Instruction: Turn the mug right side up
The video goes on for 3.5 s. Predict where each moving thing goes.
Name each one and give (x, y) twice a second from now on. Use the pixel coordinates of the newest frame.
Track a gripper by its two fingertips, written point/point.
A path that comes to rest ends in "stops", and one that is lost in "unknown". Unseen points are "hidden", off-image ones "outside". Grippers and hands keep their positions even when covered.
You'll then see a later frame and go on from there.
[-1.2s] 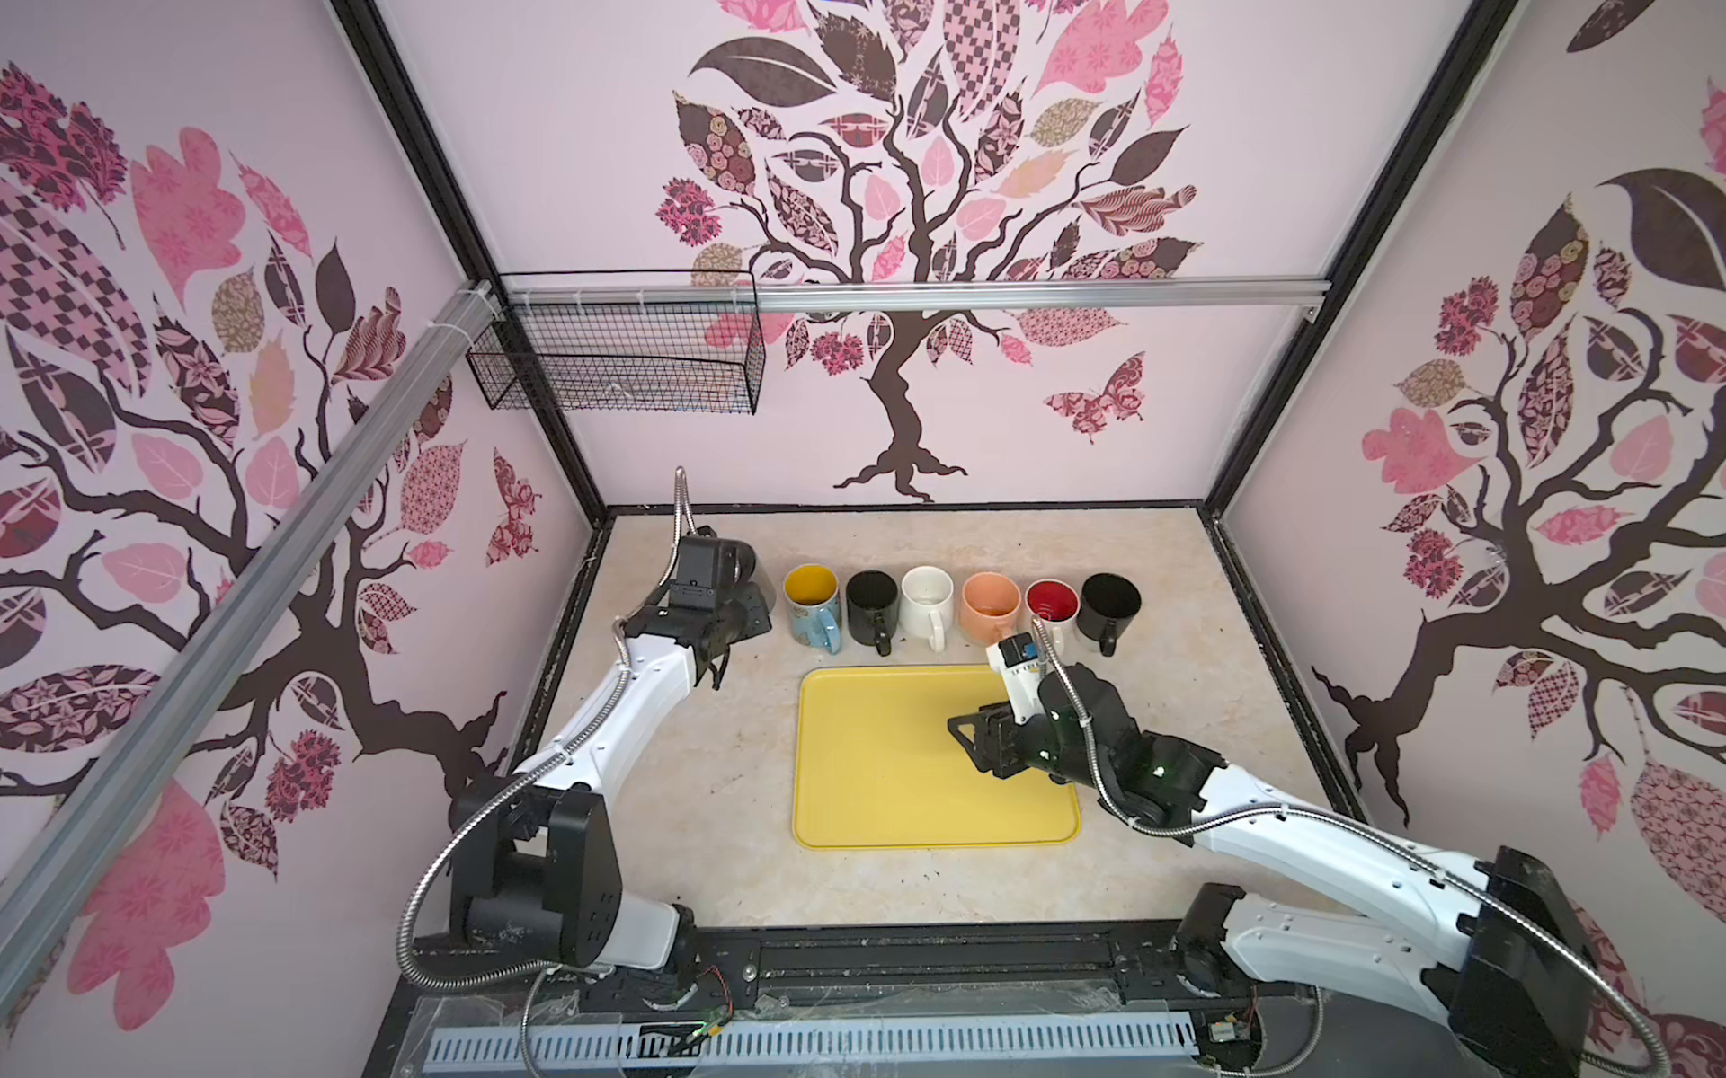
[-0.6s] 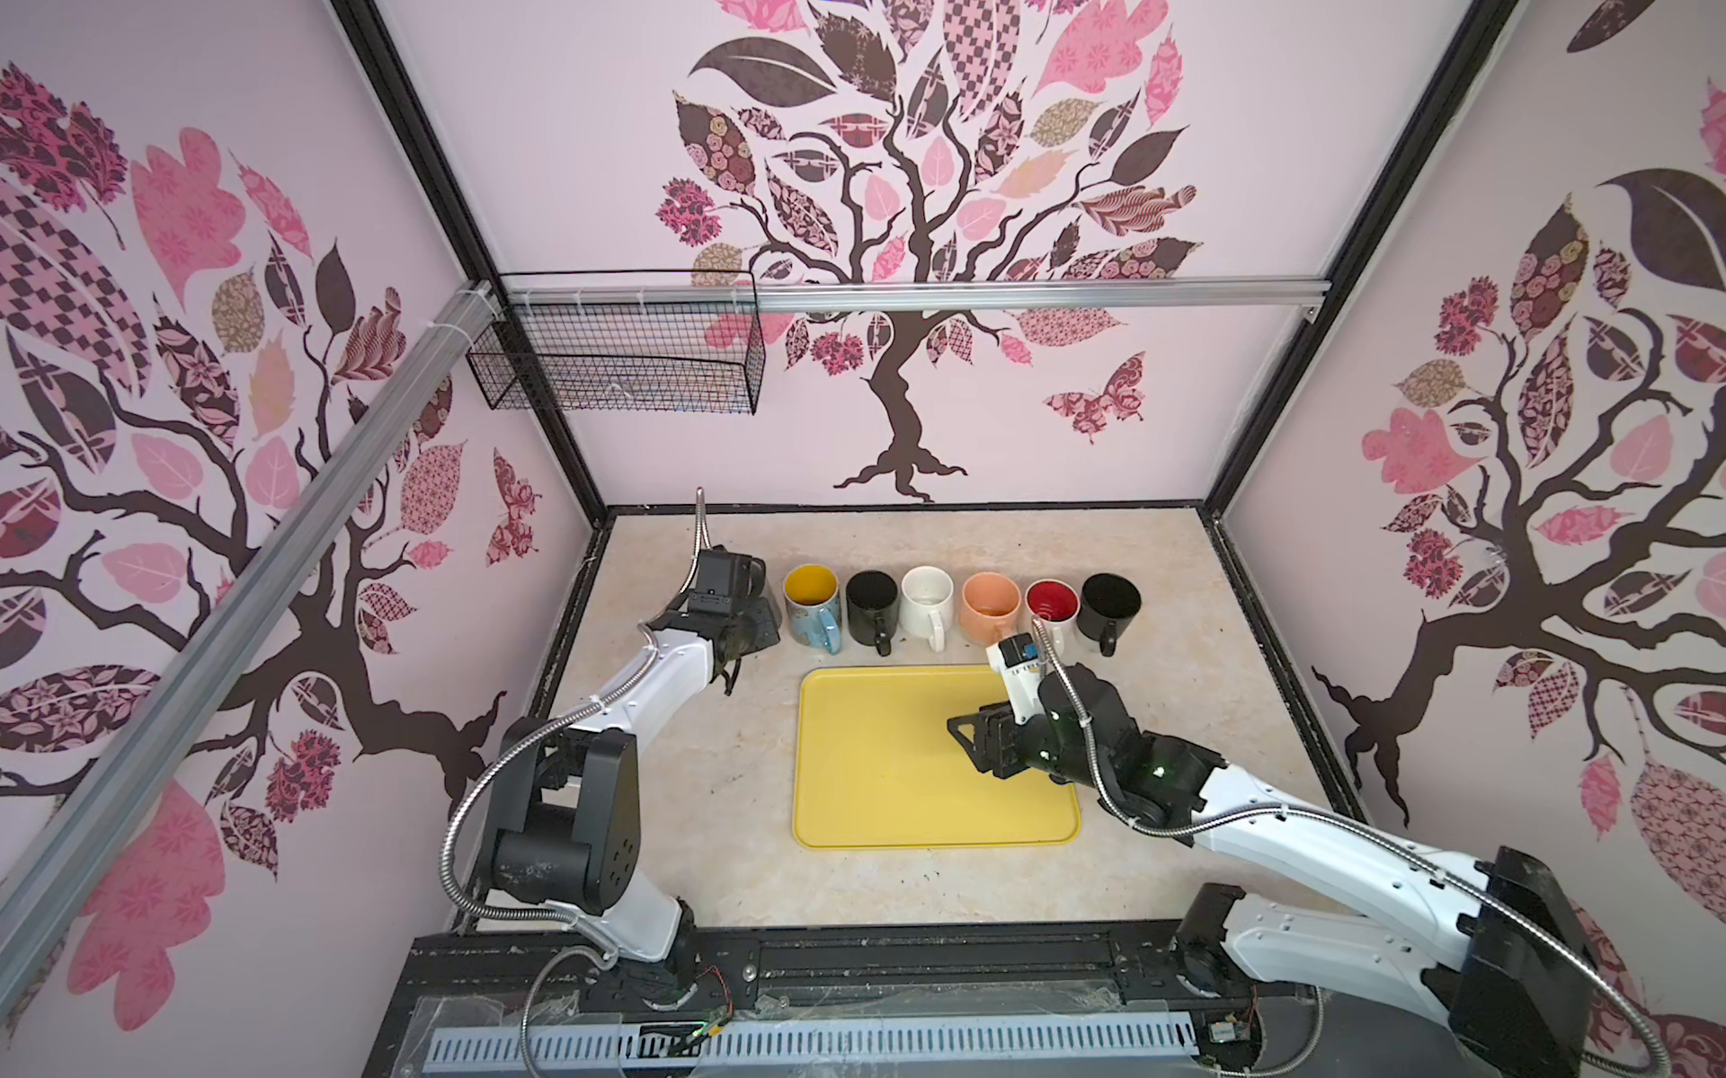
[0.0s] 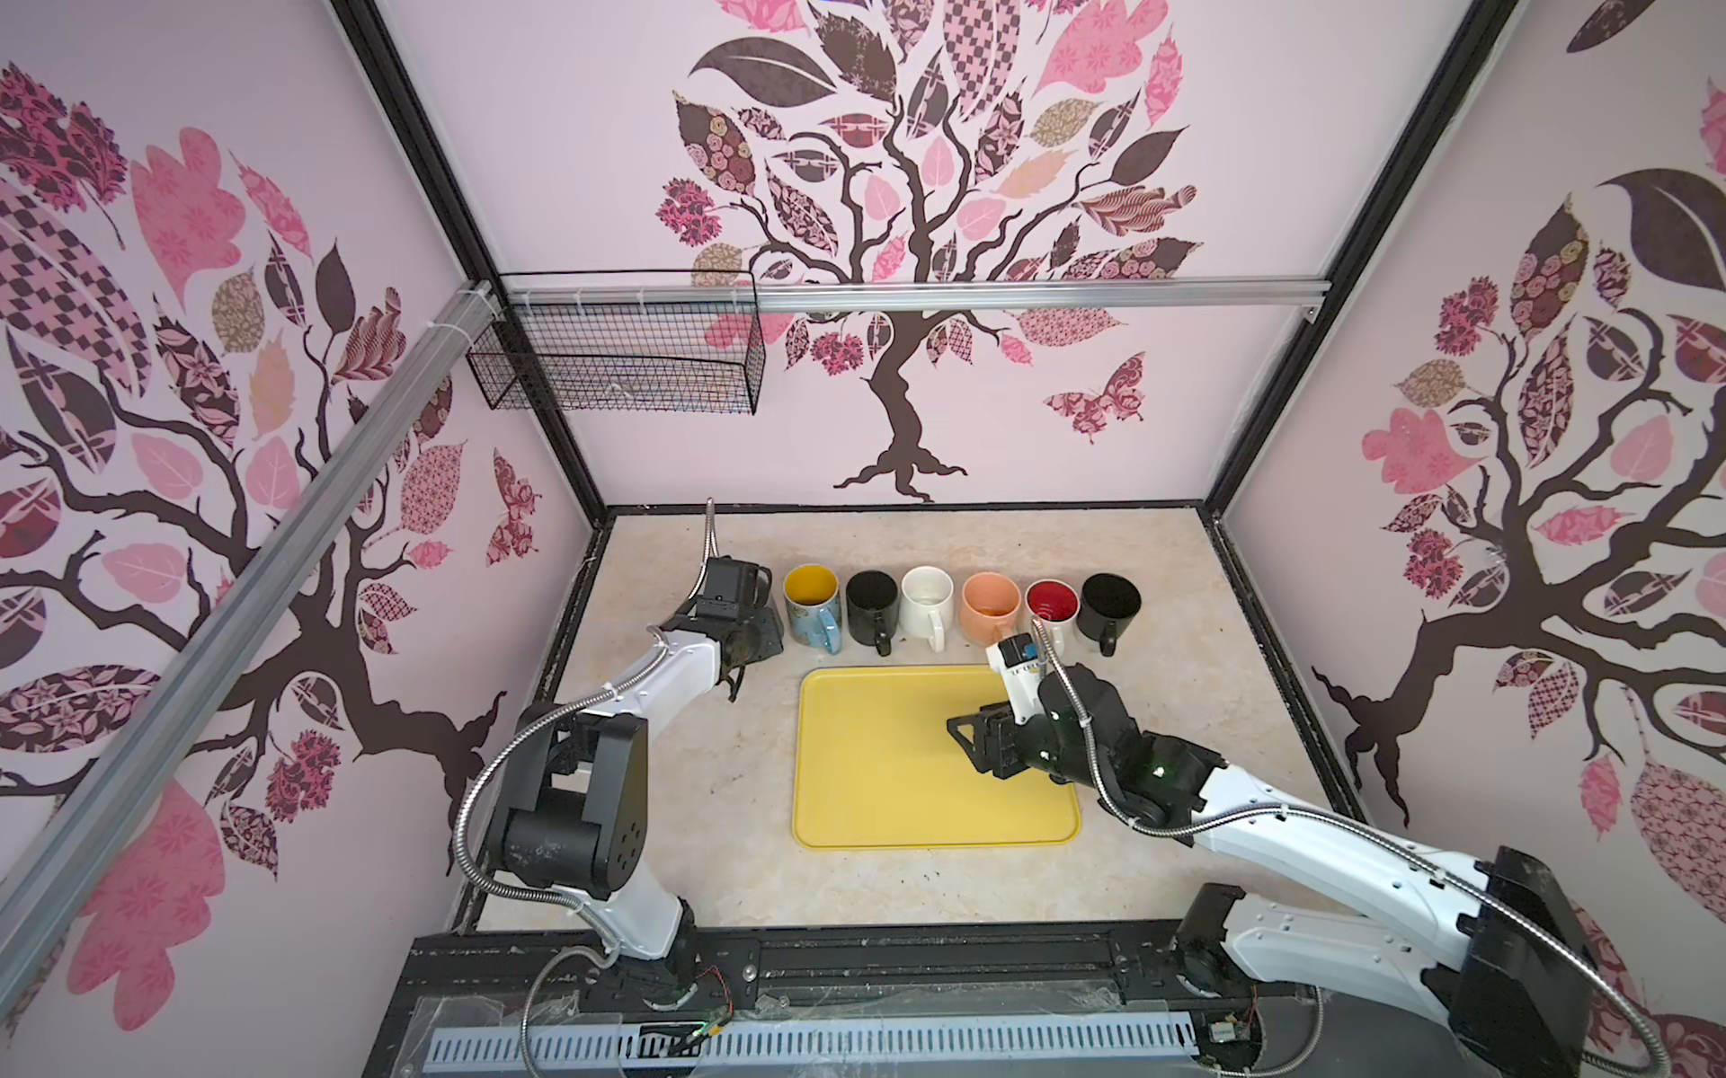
left gripper: (744, 623)/(763, 631) (755, 626)/(775, 635) (742, 611)/(778, 620) (670, 647)/(749, 627) (611, 669)/(706, 634) (618, 677)/(709, 644) stops
right gripper: (947, 720)/(976, 765) (947, 720)/(976, 765) (944, 722)/(973, 770) (939, 718)/(969, 770) (954, 679)/(974, 738) (1005, 619)/(1004, 673) (1068, 634)/(1119, 656) (1101, 649)/(1188, 659)

